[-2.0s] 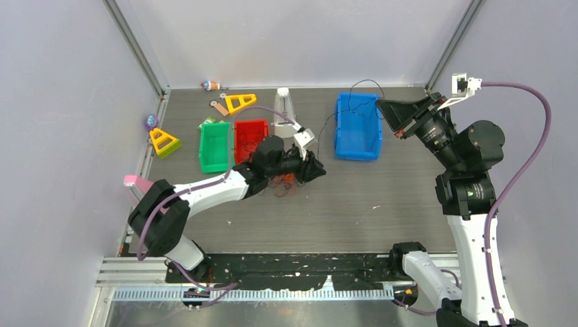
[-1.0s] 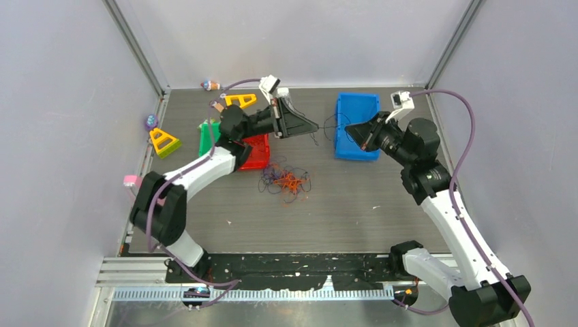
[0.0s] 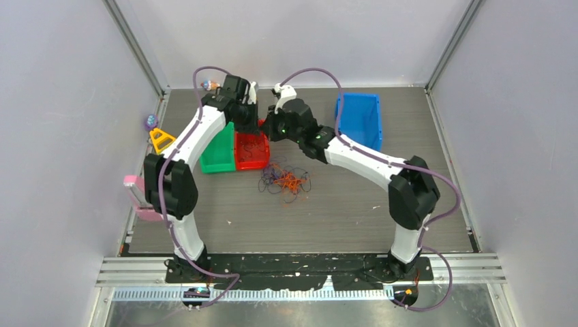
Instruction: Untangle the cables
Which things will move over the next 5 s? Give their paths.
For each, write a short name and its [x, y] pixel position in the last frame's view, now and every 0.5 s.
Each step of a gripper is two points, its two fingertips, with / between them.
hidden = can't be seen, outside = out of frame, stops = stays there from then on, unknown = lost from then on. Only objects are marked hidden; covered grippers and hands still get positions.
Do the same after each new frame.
orange cable: [288, 182] [288, 182] [288, 182] [288, 182] [288, 182] [288, 182] [288, 182] [292, 181] [302, 178] [316, 175] [316, 176]
robot's left gripper: [259, 134]/[260, 134] [254, 142]/[254, 142] [241, 135]/[251, 135] [227, 138]/[240, 137] [222, 152]/[240, 151] [244, 168]/[262, 169] [257, 175]/[272, 178] [268, 175]/[268, 175] [250, 169]/[251, 169] [228, 166]/[229, 166] [239, 167]/[248, 168]
robot's right gripper: [262, 127]/[263, 127] [257, 132]/[258, 132] [253, 139]/[254, 139] [250, 146]/[251, 145] [247, 138]/[259, 136] [272, 153]/[293, 147] [290, 186]/[305, 177] [300, 177]/[300, 177] [339, 164]/[340, 165] [387, 170]/[388, 170] [395, 159]/[396, 160]

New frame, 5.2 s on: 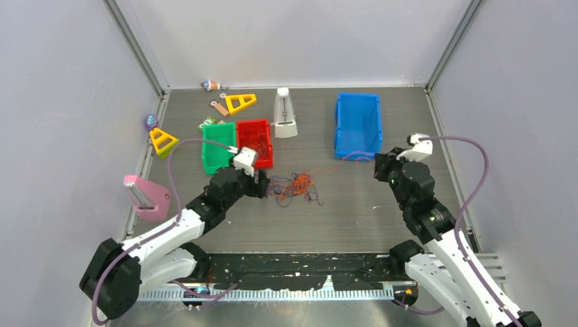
tangle of orange, purple and black cables: [293, 188] [290, 188] [287, 187] [279, 185] [282, 183] [282, 183] [282, 183] [282, 183] [281, 180] [271, 179] [253, 180]
orange cable: [314, 177] [314, 174] [313, 174] [285, 183] [287, 182] [287, 182] [288, 181] [294, 178] [312, 170] [339, 167] [354, 165]
orange cable: [297, 186] [295, 186] [291, 186] [279, 183] [284, 182] [284, 182] [285, 182] [285, 181] [284, 179] [272, 179] [253, 179]
purple cable: [290, 188] [289, 189] [286, 189] [278, 186] [280, 185] [280, 185] [280, 185] [280, 184] [280, 182] [270, 178] [254, 181]
robot's left gripper: [252, 171]/[269, 178] [292, 167]/[306, 179] [290, 178]/[290, 179] [278, 178]/[278, 178] [284, 177]/[285, 178] [284, 177]/[285, 178] [283, 176]/[283, 177] [282, 177]/[283, 177] [279, 171]/[280, 172] [259, 171]/[260, 171] [226, 168]/[227, 168]
robot's right gripper: [376, 155]/[377, 155] [355, 141]/[355, 141] [408, 139]/[409, 140] [375, 143]/[398, 147] [294, 185]/[311, 173] [282, 181]/[290, 174] [290, 181]/[300, 174] [302, 178]/[303, 177] [366, 155]/[367, 156] [419, 160]/[420, 160] [442, 157]/[443, 158]

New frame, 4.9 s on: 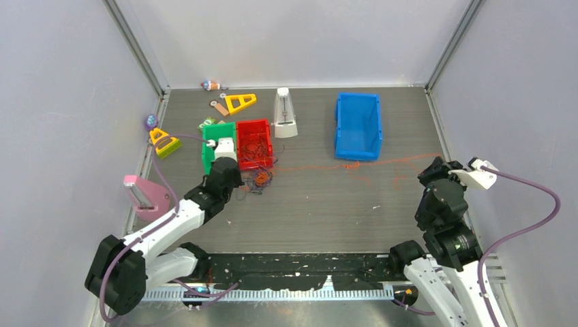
tangle of orange, purple and black cables: [257, 180] [242, 182] [261, 185] [264, 189] [264, 188] [260, 186] [259, 185] [263, 187] [263, 186] [258, 184] [252, 181]
orange cable: [353, 166] [355, 164] [351, 152] [345, 144] [360, 132] [435, 141] [387, 126] [368, 125] [368, 130] [363, 135] [358, 140]
orange cable: [258, 180] [241, 179] [264, 183] [265, 188] [265, 186] [263, 184] [262, 183] [265, 186] [263, 185] [257, 180] [251, 176]
purple cable: [257, 180] [245, 182] [262, 186] [264, 192] [264, 190] [260, 188] [259, 187] [264, 188] [264, 188] [259, 185] [254, 183]
robot's left gripper: [235, 169]/[236, 169] [211, 172]/[212, 172] [236, 170]/[259, 175] [288, 155]/[305, 171] [305, 162]/[305, 163] [249, 166]/[249, 166] [256, 166]/[257, 166] [271, 170]/[271, 170] [271, 171]/[272, 171] [266, 167]/[266, 167] [252, 140]/[253, 140]
robot's right gripper: [438, 158]/[439, 159] [454, 154]/[455, 155] [394, 124]/[395, 124] [370, 108]/[371, 108] [379, 99]/[380, 99] [452, 135]/[453, 136] [412, 114]/[413, 114] [387, 90]/[388, 90] [381, 89]/[382, 90] [343, 103]/[366, 108] [276, 135]/[292, 129]

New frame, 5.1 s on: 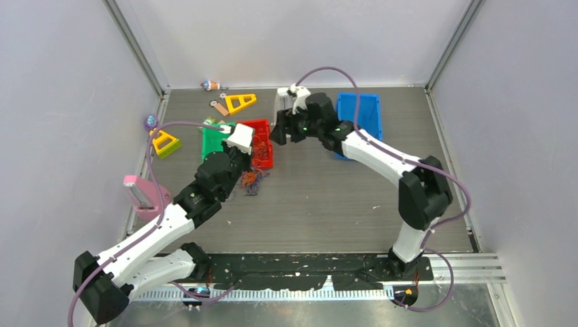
tangle of orange, purple and black cables: [252, 181] [247, 182] [240, 179] [236, 195] [257, 199] [266, 201] [276, 197] [284, 186] [328, 171] [349, 177] [358, 184]
orange cable: [250, 175] [246, 170] [244, 162] [240, 174] [257, 181] [267, 184] [278, 180] [273, 173] [238, 160] [199, 163] [175, 169]
purple cable: [254, 182] [250, 183] [243, 182] [238, 198] [258, 201] [266, 204] [275, 200] [282, 189] [331, 169] [353, 173] [358, 182]
robot's left gripper: [252, 140]/[252, 141] [243, 136]/[244, 136] [234, 131]/[235, 131] [236, 145]/[237, 145] [257, 158]/[258, 158] [274, 160]/[274, 161] [284, 158]/[284, 159] [269, 143]/[269, 143] [177, 144]/[177, 143] [145, 151]/[146, 151] [145, 139]/[145, 139]
robot's right gripper: [270, 137]/[286, 131] [253, 145]/[262, 142] [252, 153]/[255, 152] [246, 144]/[264, 138] [280, 163]/[298, 152] [296, 193]/[312, 181] [278, 206]/[291, 189] [290, 188]/[291, 188] [345, 179]/[346, 179] [363, 179]/[364, 179] [369, 177]/[371, 177]

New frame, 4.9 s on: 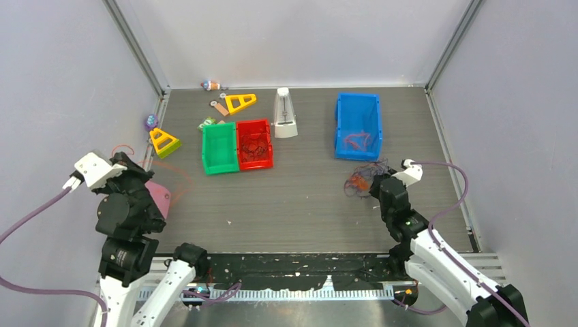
tangle of orange, purple and black cables: [366, 181] [339, 191] [322, 197] stops
orange cable: [163, 173] [206, 159] [238, 149] [254, 147] [266, 150] [291, 134] [331, 114] [352, 116] [356, 125] [354, 129] [353, 130]
purple cable: [367, 179] [339, 190] [322, 197] stops
robot's left gripper: [122, 150]/[123, 149] [186, 126]/[186, 126] [232, 122]/[233, 122] [251, 125]/[251, 125] [244, 122]/[244, 122] [235, 146]/[257, 144] [246, 161]/[267, 162] [272, 170]/[290, 177] [283, 165]/[299, 176] [285, 166]/[300, 177] [288, 169]/[303, 177]
robot's right gripper: [376, 177]/[377, 178] [336, 182]/[339, 181] [304, 185]/[318, 168] [266, 174]/[279, 153] [264, 154]/[264, 153] [291, 110]/[292, 110] [344, 73]/[345, 73] [359, 81]/[360, 81] [366, 91]/[367, 91] [362, 112]/[363, 112] [348, 121]/[367, 122]

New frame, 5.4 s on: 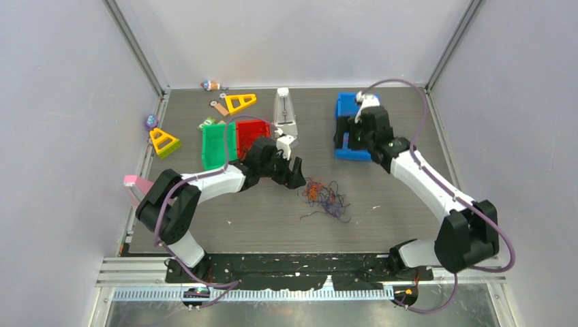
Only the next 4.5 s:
tangle of orange, purple and black cables: [322, 197] [322, 197] [333, 188] [344, 186] [344, 188] [331, 191] [341, 191] [351, 190] [350, 187] [347, 184]
purple cable: [322, 197] [322, 197] [319, 186] [308, 176] [283, 173] [268, 165] [194, 137] [151, 119] [173, 131] [184, 127]
robot's left gripper: [292, 174]/[306, 182] [295, 182]/[304, 187] [290, 183]/[291, 183] [242, 158]/[243, 158] [189, 150]/[190, 149] [202, 131]/[202, 131] [185, 116]/[186, 116] [139, 128]/[139, 127] [162, 121]/[163, 121] [160, 99]/[161, 98]
robot's right gripper: [335, 139]/[359, 138] [315, 195]/[332, 188] [335, 185]/[336, 185] [388, 179]/[389, 180] [397, 179]/[398, 180] [335, 178]/[358, 174] [301, 190]/[322, 177] [348, 182]/[359, 183] [339, 180]/[341, 180] [335, 179]/[337, 179]

